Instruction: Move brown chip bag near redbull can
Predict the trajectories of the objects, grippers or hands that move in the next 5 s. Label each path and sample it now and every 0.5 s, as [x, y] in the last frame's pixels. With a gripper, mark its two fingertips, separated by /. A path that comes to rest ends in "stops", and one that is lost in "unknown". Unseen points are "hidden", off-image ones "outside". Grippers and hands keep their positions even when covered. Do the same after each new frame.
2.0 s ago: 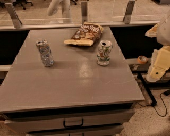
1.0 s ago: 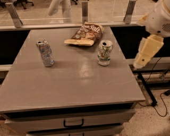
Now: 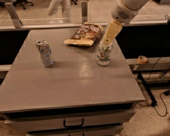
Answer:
robot gripper: [104, 47]/[112, 15] [95, 40]/[106, 11] [86, 35]/[97, 10] [83, 40]/[95, 18] [82, 41]/[94, 22] [81, 43]/[92, 24] [78, 45]/[89, 27] [78, 44]/[86, 32] [79, 42]/[83, 35] [80, 41]/[83, 37] [80, 41]/[83, 37]

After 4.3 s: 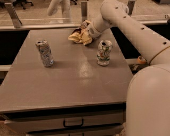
brown chip bag: [83, 34] [83, 34] [83, 34] [83, 34] [83, 34] [83, 34] [83, 34] [80, 35] [79, 36] [76, 37] [71, 40]
robot gripper: [80, 41]/[83, 37] [80, 41]/[83, 37] [80, 41]/[83, 37] [80, 41]/[83, 37] [80, 41]/[83, 37] [80, 41]/[83, 37] [80, 41]/[83, 37] [77, 41]/[79, 36] [77, 41]/[79, 36] [74, 41]/[76, 37] [69, 43]/[71, 39]

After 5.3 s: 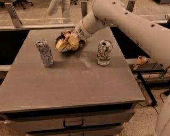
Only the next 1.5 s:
brown chip bag: [70, 41] [69, 43] [68, 44] [68, 45]
silver redbull can: [45, 53] [44, 53] [39, 54] [33, 54]
robot gripper: [67, 44]/[70, 40] [64, 46]/[71, 35] [66, 44]/[76, 28] [70, 40]/[82, 19]

